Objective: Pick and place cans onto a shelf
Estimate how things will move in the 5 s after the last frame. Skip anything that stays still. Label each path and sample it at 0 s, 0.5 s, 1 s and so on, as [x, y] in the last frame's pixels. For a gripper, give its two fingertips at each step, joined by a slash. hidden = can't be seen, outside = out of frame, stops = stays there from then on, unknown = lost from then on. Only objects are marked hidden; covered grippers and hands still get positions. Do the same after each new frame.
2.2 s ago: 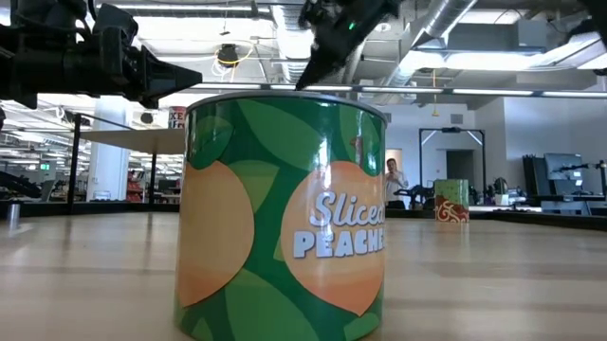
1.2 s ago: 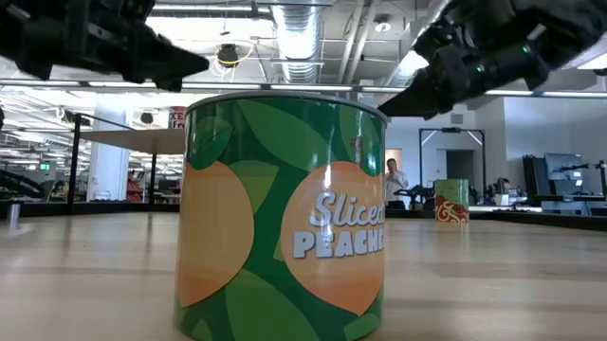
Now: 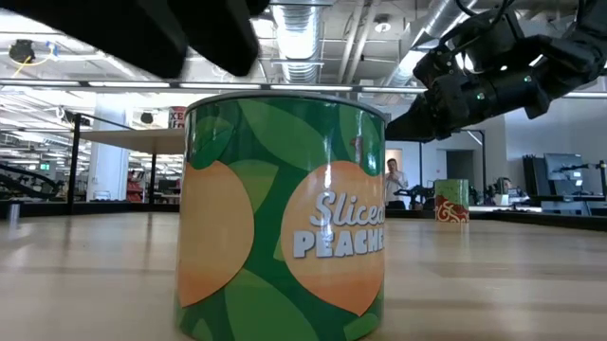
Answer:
green sliced peaches can: [283, 220] [288, 217] [248, 77] [235, 86] [237, 109] [241, 117] stops
robot's left gripper: [247, 69]/[189, 74] [234, 167]/[209, 171] [248, 51]/[248, 51] [244, 82]/[244, 82] [244, 96]/[244, 96] [249, 108]/[249, 108] [248, 107]/[250, 107] [244, 77]/[245, 75] outside outside outside

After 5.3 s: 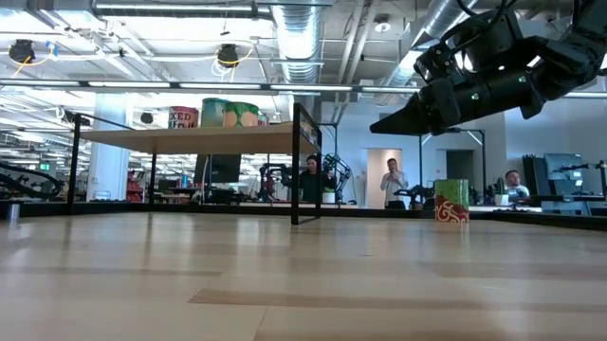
teal tuna can: hidden hidden [208, 194] [306, 194] [342, 192] [343, 201] [340, 213] [339, 218] stops
robot's left gripper: outside outside [110, 182]/[110, 183] [321, 189]/[321, 189] [344, 183]/[344, 183] [340, 185]/[340, 185] [336, 205]/[336, 205] [328, 197]/[328, 198] [308, 129]/[308, 128] [230, 67]/[230, 66] [211, 63]/[211, 62]
robot's right gripper: [370, 127]/[370, 127] [370, 126]/[370, 127] [370, 126]/[370, 126] [370, 126]/[370, 126] [370, 126]/[370, 127] [370, 126]/[370, 126] [370, 126]/[370, 126] [370, 127]/[370, 127] [371, 126]/[371, 126] [363, 111]/[363, 112] [362, 121]/[357, 124]

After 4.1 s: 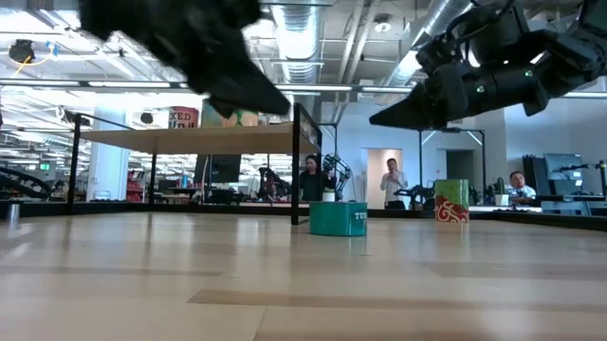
teal tuna can: [339, 218] [339, 218] [339, 218] [337, 218] [325, 203] [304, 143] [295, 131] [286, 119] [278, 111] [276, 117] [276, 119]
robot's left gripper: [292, 113]/[292, 112] [222, 66]/[221, 65] [211, 63]/[211, 63] [210, 74]/[210, 73] [211, 75]/[210, 74] [211, 81]/[211, 80] [210, 86]/[210, 85] stops
robot's right gripper: [370, 119]/[370, 119] [363, 111]/[363, 112] [359, 135]/[352, 137] [348, 191]/[340, 186] [346, 229]/[341, 223] [291, 92]/[290, 93] [260, 52]/[260, 52] [274, 81]/[274, 82] [275, 102]/[275, 101] [273, 116]/[273, 115] [271, 116]/[272, 115]

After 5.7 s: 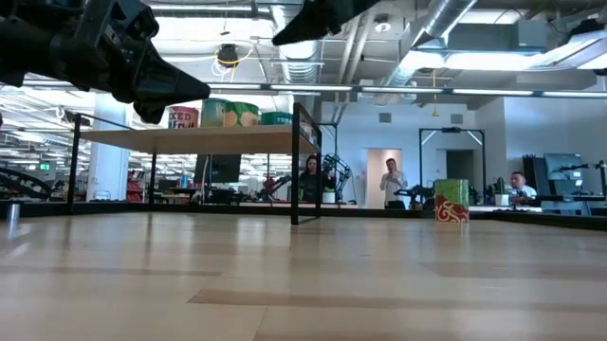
green and red can: [451, 201] [451, 201] [451, 201] [451, 201] [451, 201] [451, 197] [398, 190] [341, 183] [294, 181] [292, 193] [292, 193]
robot's left gripper: [209, 91]/[209, 91] [209, 89]/[209, 88] [212, 93]/[212, 93] [208, 116]/[208, 116] [209, 119]/[209, 119] [209, 120]/[209, 120] [210, 121]/[210, 121] [216, 119]/[216, 119] [226, 88]/[226, 88] [227, 90]/[226, 90] [266, 105]/[266, 105]
robot's right gripper: [274, 44]/[274, 44] [334, 58]/[334, 58] [398, 130]/[398, 130] [443, 174]/[448, 170] [447, 185]/[453, 181] [443, 180]/[444, 179] [401, 148]/[400, 149] [352, 158]/[350, 157] [307, 150]/[301, 149] [330, 115]/[320, 115] [363, 115]/[362, 115]

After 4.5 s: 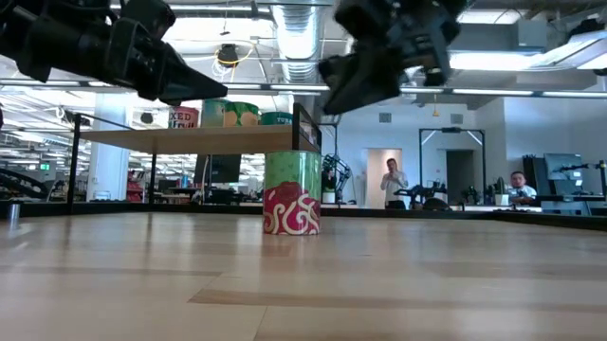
green and red can: [292, 193] [292, 193] [292, 193] [292, 193] [292, 193] [289, 193] [232, 188] [175, 183] [118, 178] [100, 180] [92, 189]
robot's left gripper: [227, 90]/[226, 90] [266, 105]/[266, 105] [294, 123]/[292, 123] [290, 136]/[288, 138] [288, 136]/[283, 136] [285, 162]/[278, 164] [287, 157]/[287, 157] [241, 163]/[241, 163] [137, 150]/[137, 150] [114, 147]/[115, 147] [112, 153]/[115, 153]
robot's right gripper: [330, 115]/[320, 115] [363, 115]/[362, 115] [374, 128]/[374, 128] stops

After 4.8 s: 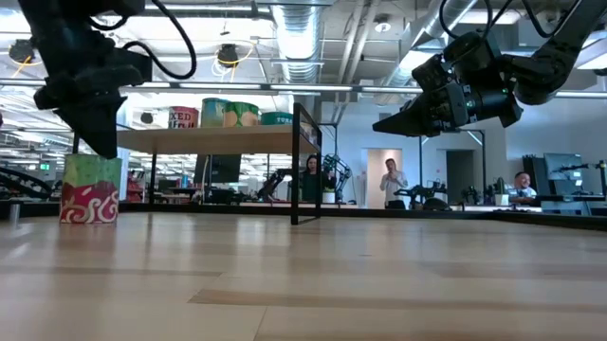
green and red can: [91, 189] [93, 189] [93, 189] [93, 189] [93, 189] [105, 174] [131, 123] [149, 74] [156, 97] [159, 111] [159, 111]
robot's left gripper: [109, 158]/[112, 158] [118, 129]/[120, 128] [91, 145]/[89, 145] [98, 147]/[89, 148] [99, 151]/[90, 153] [89, 167]/[88, 167] [160, 57]/[160, 57] [155, 56]/[155, 56] [157, 97]/[157, 97] [171, 97]/[171, 97] [171, 99]/[171, 99]

